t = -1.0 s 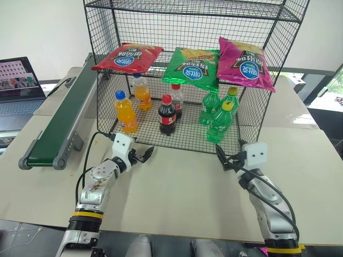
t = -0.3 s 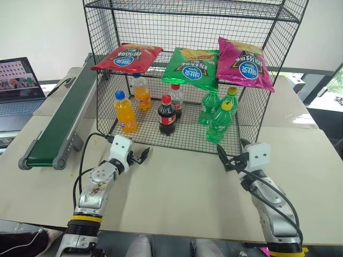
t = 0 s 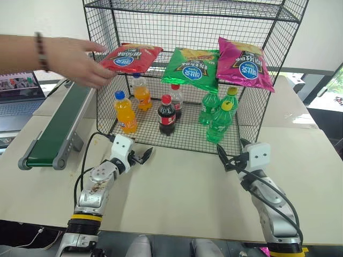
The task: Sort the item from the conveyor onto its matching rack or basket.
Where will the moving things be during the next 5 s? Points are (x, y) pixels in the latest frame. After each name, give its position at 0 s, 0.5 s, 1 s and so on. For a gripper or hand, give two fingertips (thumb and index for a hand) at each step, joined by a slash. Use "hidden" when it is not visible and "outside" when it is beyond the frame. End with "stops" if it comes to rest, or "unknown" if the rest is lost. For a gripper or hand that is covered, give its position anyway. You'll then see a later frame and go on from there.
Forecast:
red chip bag: (129, 58) (27, 57) (92, 59) (78, 73) (68, 88) (60, 104) (53, 119) (42, 140) (35, 155) (59, 127) (134, 64)
left gripper: (153, 147)/(133, 139) (153, 145)/(133, 138) (152, 145)/(132, 138) (144, 150)/(126, 141) (105, 159)/(89, 148) (67, 167)/(54, 152) (29, 174)/(19, 156) (34, 174)/(24, 160) (32, 169)/(29, 164) (48, 123)/(47, 118) (120, 52)/(119, 47)
right gripper: (217, 144)/(241, 139) (217, 145)/(241, 139) (214, 145)/(237, 139) (204, 141)/(225, 128) (184, 147)/(198, 126) (171, 152)/(178, 125) (157, 158)/(158, 124) (156, 157)/(157, 122) (156, 156)/(158, 120) (167, 138)/(176, 109) (174, 100)/(197, 74)
human hand: (106, 49)/(116, 74) (2, 32)/(13, 44) (79, 61)/(88, 68) (59, 73)/(56, 88) outside outside outside outside outside outside outside

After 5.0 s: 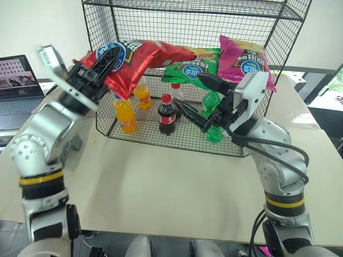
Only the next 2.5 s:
red chip bag: (134, 64) (135, 52) (132, 54) (128, 55) stops
left gripper: (120, 52)/(119, 47) (129, 43)/(127, 38) (130, 50)/(126, 43) (130, 68)/(119, 61) (131, 107)/(112, 106) (134, 141)/(113, 139)
right gripper: (174, 100)/(197, 74) (183, 83)/(213, 59) (184, 81)/(214, 58) (183, 90)/(212, 69) (184, 117)/(209, 100) (190, 142)/(211, 130)

